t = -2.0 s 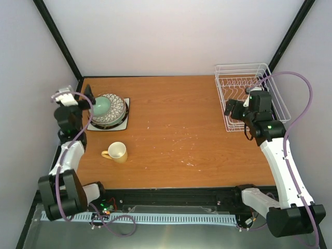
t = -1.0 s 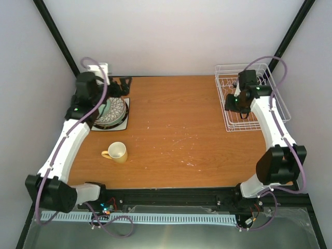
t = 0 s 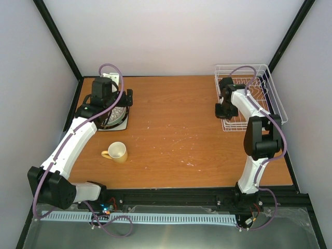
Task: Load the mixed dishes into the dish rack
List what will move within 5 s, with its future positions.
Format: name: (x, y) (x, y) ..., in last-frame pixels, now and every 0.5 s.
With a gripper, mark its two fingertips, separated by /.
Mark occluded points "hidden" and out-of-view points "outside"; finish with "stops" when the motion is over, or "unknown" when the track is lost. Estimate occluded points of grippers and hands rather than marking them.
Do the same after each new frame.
white wire dish rack: (249, 99) (243, 102) (213, 106) (197, 106) (206, 113) (199, 116) (198, 117) stops
robot's left gripper: (111, 91)/(132, 92) (109, 93)/(130, 94) (102, 96)/(124, 97) (98, 101)/(120, 102) (95, 104)/(118, 105) (94, 110)/(117, 110) (90, 112)/(110, 108) (90, 116)/(107, 110) (82, 116)/(95, 109) (84, 107)/(94, 102) (89, 113)/(97, 109)
robot's right gripper: (222, 119)/(223, 119) (214, 122)/(214, 122) (186, 130)/(186, 130) (172, 130)/(172, 130) (172, 132)/(173, 132) (166, 138)/(166, 138) (160, 141)/(167, 142) (159, 140)/(175, 141) (188, 104)/(194, 105) (184, 100)/(193, 100) (181, 102)/(190, 101)

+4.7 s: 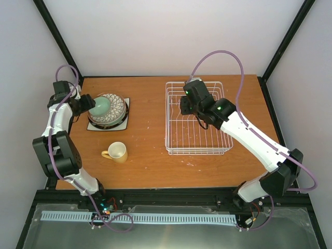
pale green bowl: (100, 106) (100, 106) (102, 107) (113, 101) (135, 101) (159, 117) (164, 114) (170, 112) (173, 112) (176, 112) (179, 108)
robot's left gripper: (84, 108)/(95, 102) (89, 114)/(97, 109) (96, 114)/(98, 113) (96, 107)/(97, 106) (145, 106)/(145, 107) (165, 115)/(164, 115) (173, 112)/(173, 112) (175, 112)/(174, 112) (175, 111)/(175, 111) (178, 113)/(176, 112) (169, 90)/(171, 91)
robot's right gripper: (183, 101)/(192, 100) (181, 102)/(190, 101) (181, 102)/(190, 101) (177, 102)/(190, 100) (183, 106)/(186, 111) (186, 111)/(180, 117) (181, 115)/(176, 122) (179, 112)/(176, 118) (179, 111)/(176, 117) (178, 113)/(175, 119) (187, 111)/(186, 114)

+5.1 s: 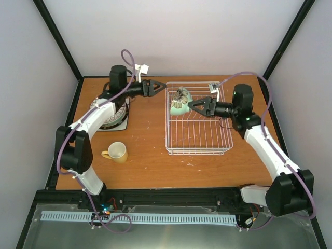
pale green bowl: (181, 102) (207, 125) (210, 134) (211, 138) (210, 140) (209, 143) stops
robot's left gripper: (160, 85)/(166, 86) (124, 92)/(139, 94) (111, 110)/(126, 116) (107, 122)/(122, 129) (103, 129)/(117, 137) (108, 138)/(118, 146) (113, 143)/(120, 150) (113, 144)/(118, 149) (118, 145)/(118, 145) (116, 141)/(118, 145) (116, 143)/(119, 146)
robot's right gripper: (189, 105)/(191, 107) (207, 124)/(217, 125) (210, 131)/(221, 131) (207, 137)/(217, 136) (203, 133)/(219, 132) (203, 123)/(220, 122) (203, 123)/(220, 122) stops

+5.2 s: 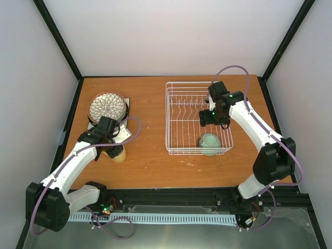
yellow mug: (116, 153) (116, 152) (117, 152) (122, 146) (132, 134) (149, 108) (157, 91) (157, 89) (157, 89) (158, 89) (163, 89)
robot's left gripper: (115, 144)/(118, 148) (111, 134)/(116, 139) (114, 141)/(118, 146) (119, 143)/(120, 144) (125, 131)/(126, 132) (138, 99)/(139, 99) (152, 92)/(152, 91) (153, 91)/(153, 90) (152, 92)/(152, 92) (151, 92)/(151, 92) (151, 96)/(149, 91)
robot's right gripper: (201, 124)/(217, 123) (200, 124)/(216, 123) (200, 124)/(216, 123) (199, 125)/(215, 124) (199, 126)/(215, 124) (194, 117)/(204, 116) (184, 113)/(190, 110) (175, 107)/(178, 104) (165, 103)/(166, 99) (156, 102)/(156, 102) (159, 105)/(160, 104)

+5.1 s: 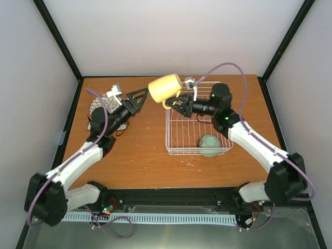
yellow mug: (165, 89) (184, 104) (188, 125) (183, 133) (183, 132) (183, 133) (184, 136) (185, 138) (186, 139) stops
robot's left gripper: (145, 94)/(146, 89) (102, 96)/(118, 92) (107, 107)/(126, 104) (106, 110)/(125, 108) (105, 111)/(125, 109) (100, 114)/(121, 110) (87, 109)/(107, 103) (79, 96)/(86, 93) (91, 110)/(96, 106) (86, 109)/(94, 106) (87, 112)/(94, 109)
robot's right gripper: (166, 102)/(167, 101) (189, 113)/(191, 113) (190, 147)/(192, 146) (187, 142)/(188, 141) (185, 139)/(187, 138) (185, 141)/(188, 139) (184, 139)/(194, 134) (188, 119)/(201, 114) (180, 122)/(192, 116) (177, 123)/(188, 117) (177, 123)/(188, 117)

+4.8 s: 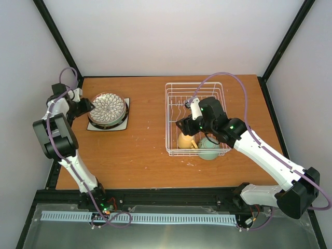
flower-patterned plate with brown rim: (108, 108) (108, 108) (109, 108) (109, 108) (109, 108) (114, 108) (118, 108) (121, 113) (122, 114) (121, 121) (129, 115)
robot's left gripper: (86, 111)/(94, 107) (89, 112)/(94, 110) (93, 111)/(94, 110) (91, 108)/(92, 108) (91, 107)/(92, 107) (94, 106)/(95, 106) (99, 108)/(99, 108) (103, 114)/(104, 114) (105, 111)/(105, 111) (103, 108)/(108, 106) (73, 92)/(92, 90)
robot's right gripper: (177, 123)/(188, 117) (177, 123)/(188, 117) (177, 123)/(188, 117) (176, 123)/(187, 118) (171, 124)/(181, 118) (151, 126)/(159, 121) (138, 117)/(144, 115) (132, 110)/(138, 109) (131, 109)/(131, 109) (129, 116)/(130, 115) (138, 108)/(139, 107)

